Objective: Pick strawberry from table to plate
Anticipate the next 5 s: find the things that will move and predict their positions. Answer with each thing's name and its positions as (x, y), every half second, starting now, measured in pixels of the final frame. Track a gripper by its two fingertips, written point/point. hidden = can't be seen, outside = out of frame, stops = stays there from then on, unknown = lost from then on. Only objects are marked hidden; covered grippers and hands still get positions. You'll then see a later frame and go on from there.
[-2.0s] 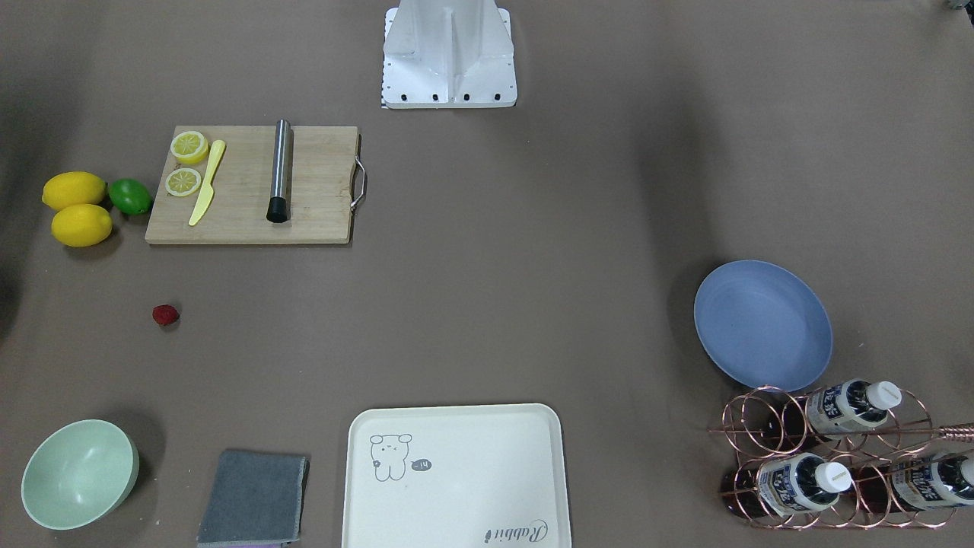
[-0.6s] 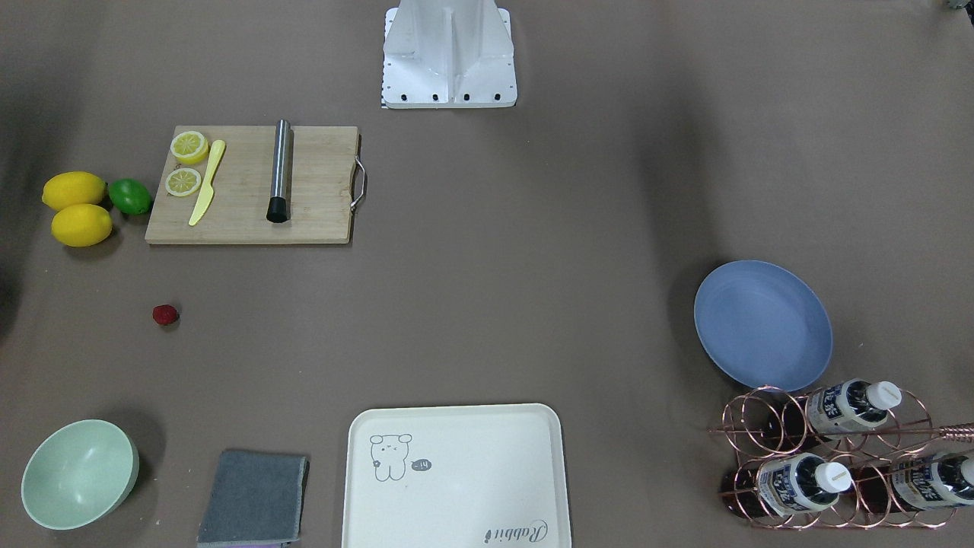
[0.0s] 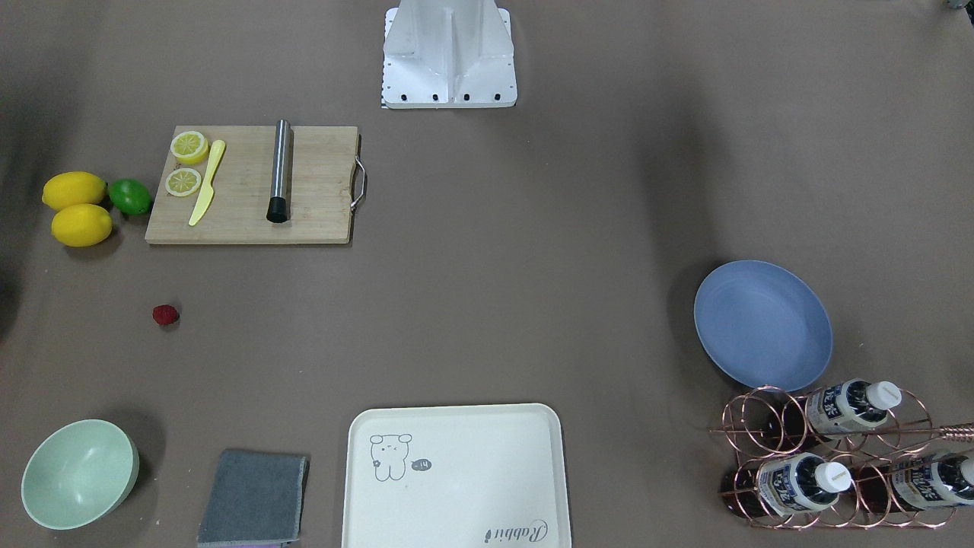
blue plate: (762, 324) (762, 324) (762, 324) (762, 324) (758, 320) (750, 312) (741, 305) (651, 285) (536, 262) (477, 252) (469, 253)
red strawberry: (164, 315) (164, 315) (164, 315) (164, 315) (164, 315) (164, 315) (164, 315) (164, 315) (164, 315) (177, 313) (200, 309)
robot's left gripper: outside (961, 245)/(907, 236) (889, 295)/(836, 288) (856, 309)/(806, 302) (845, 314)/(805, 309) (811, 311)/(800, 311) (804, 304)/(801, 304) (752, 278)/(751, 278) (594, 247)/(592, 247) (530, 238)/(528, 238) (523, 237)/(521, 237)
robot's right gripper: outside outside outside outside outside outside outside outside (109, 301)/(47, 318) (194, 312)/(139, 326) (194, 312)/(155, 323)

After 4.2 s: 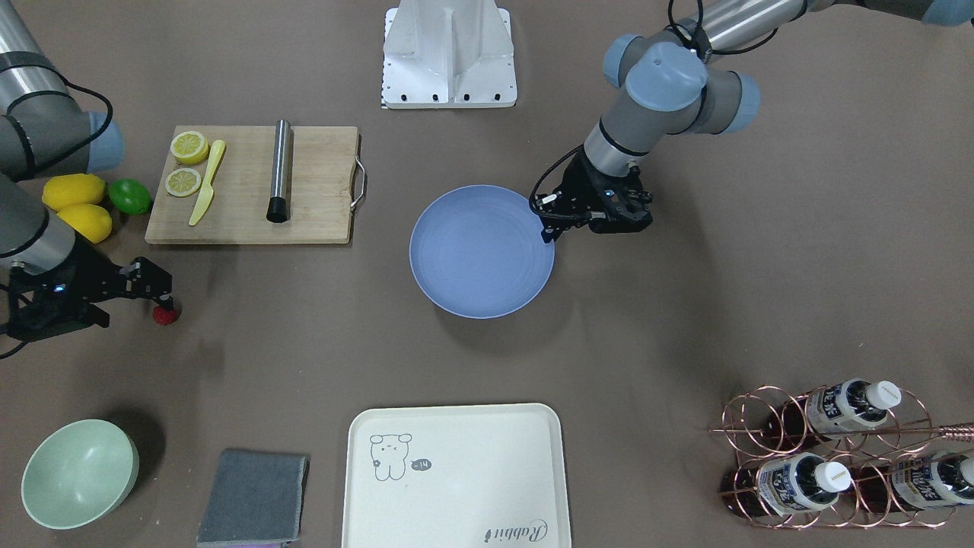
blue plate: (481, 251) (473, 253) (465, 254) (457, 256) stops
red strawberry: (164, 315) (188, 311) (211, 307) (235, 303) (338, 266) (421, 239) (450, 239) (452, 249) stops
robot's left gripper: (547, 240)/(545, 240) (525, 237)/(523, 237) (519, 239)/(517, 239) (543, 243)/(516, 244) (631, 268)/(583, 268) (673, 266)/(625, 266) (680, 258)/(632, 257) (681, 257)/(633, 256) (695, 259)/(647, 259) (795, 254)/(744, 252) (934, 218)/(882, 211)
robot's right gripper: (169, 308)/(110, 323) (195, 312)/(145, 325) (186, 315)/(167, 320) (233, 310)/(214, 316) (422, 240)/(404, 244) (465, 229)/(447, 232) (457, 248)/(439, 250) (460, 257)/(441, 259) (452, 255)/(398, 262) (247, 255)/(185, 265) outside

